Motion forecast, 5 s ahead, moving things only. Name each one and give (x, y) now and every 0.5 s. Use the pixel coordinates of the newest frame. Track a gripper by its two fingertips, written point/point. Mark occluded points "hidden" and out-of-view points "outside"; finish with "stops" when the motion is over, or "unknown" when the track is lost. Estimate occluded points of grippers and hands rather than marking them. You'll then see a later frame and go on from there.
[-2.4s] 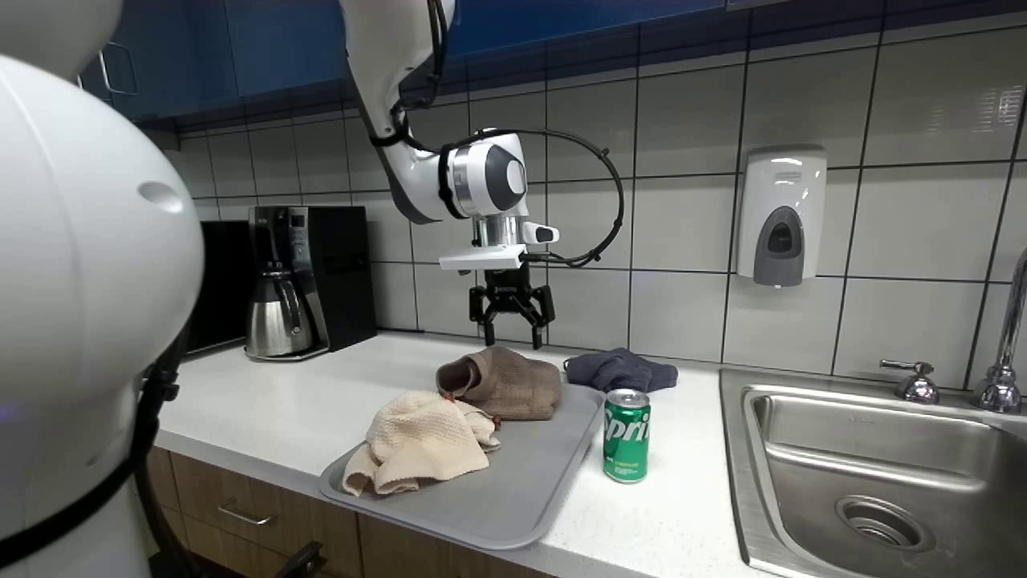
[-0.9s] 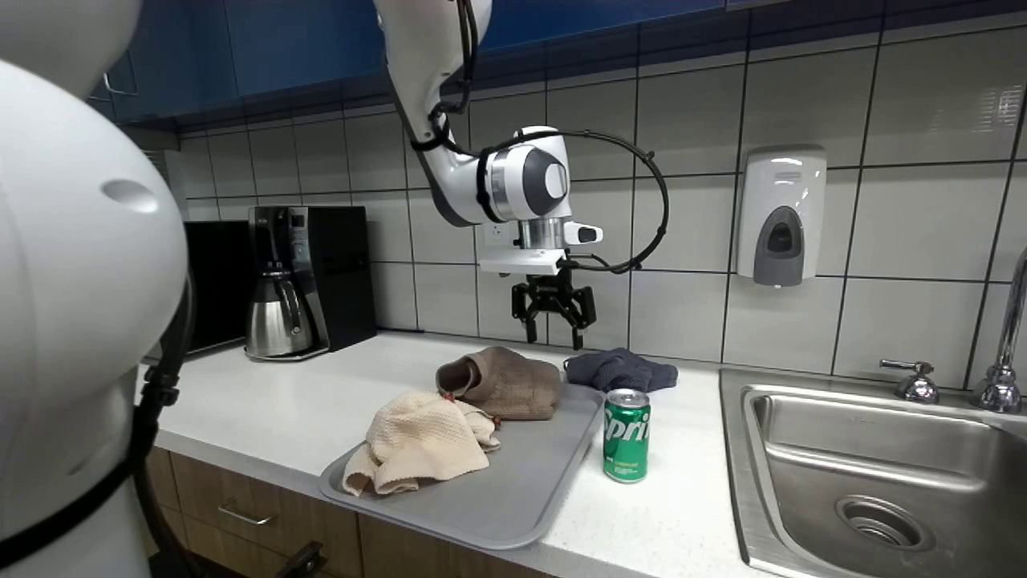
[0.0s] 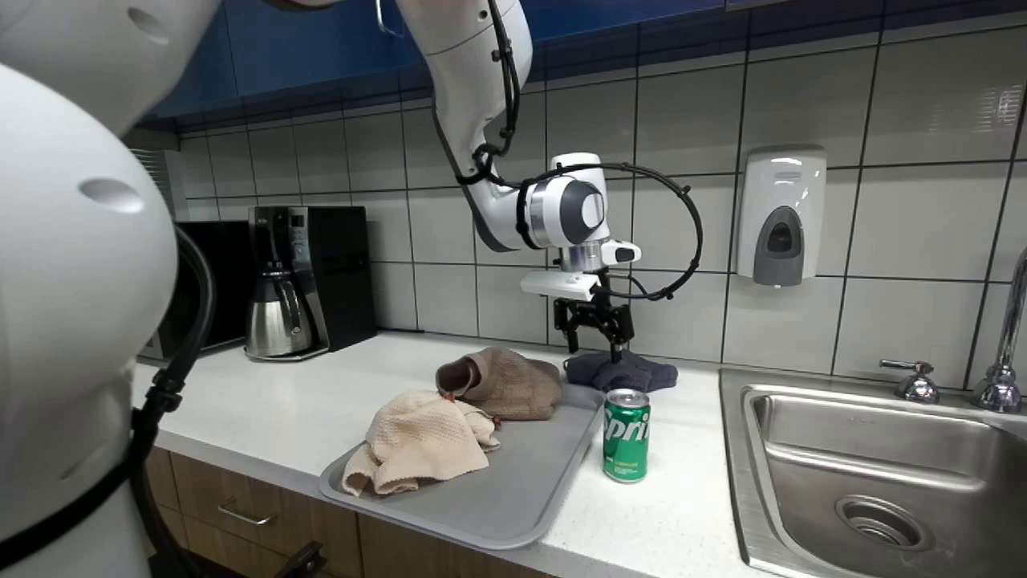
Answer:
dark blue towel: (619, 371) (619, 371) (619, 371) (619, 371) (619, 373) (620, 374) (622, 374) (621, 372) (615, 367) (606, 362) (595, 358)
gripper: (617, 362)/(575, 354) (618, 361)/(582, 348) (625, 365)/(592, 349) (632, 374)/(600, 358) (636, 384)/(606, 367) (638, 387)/(607, 370) (633, 388)/(614, 377) (625, 383)/(622, 381) (616, 369)/(613, 367) (611, 354)/(607, 352) (616, 349)/(613, 347)

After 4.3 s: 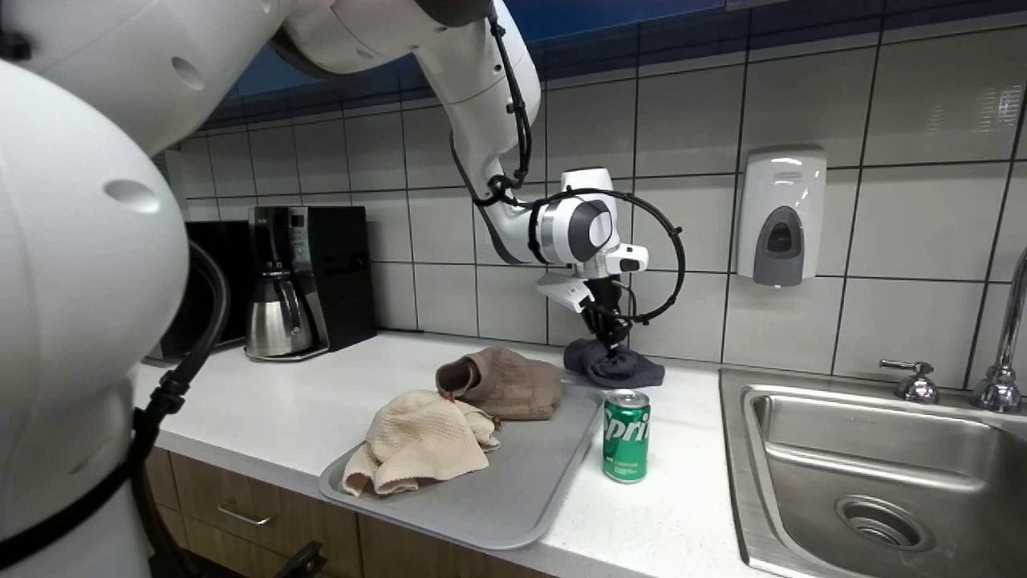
dark blue towel: (611, 364) (600, 360) (590, 356) (579, 351) (558, 345) (548, 350) (539, 358) (523, 379) (523, 388) (524, 395) (525, 400)
brown towel: (501, 384) (501, 384) (501, 384) (501, 384) (499, 384) (495, 385) (491, 389) (486, 395) stops
gripper: (612, 358)/(609, 357) (613, 352)/(609, 350) (614, 344)/(611, 343) (595, 330)/(591, 329) (571, 316)/(566, 315) (557, 315)/(553, 314) (546, 323)/(541, 322) (519, 352)/(514, 351) (522, 382)/(507, 379) (536, 379)/(494, 371) (535, 360)/(488, 352)

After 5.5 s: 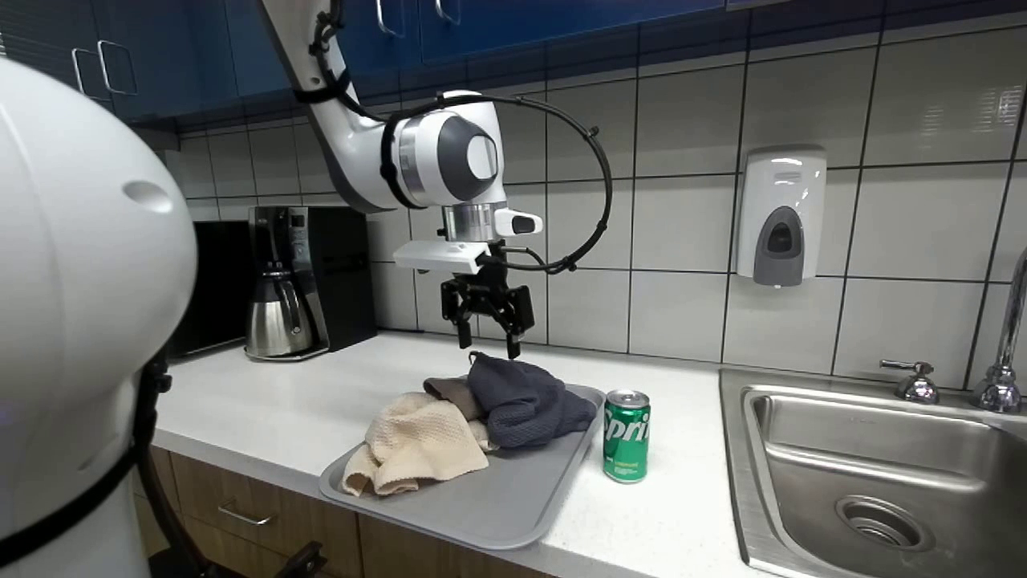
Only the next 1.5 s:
gripper: (514, 356)/(467, 348) (496, 360)/(448, 352) (482, 362)/(432, 354) (481, 364)/(430, 356)

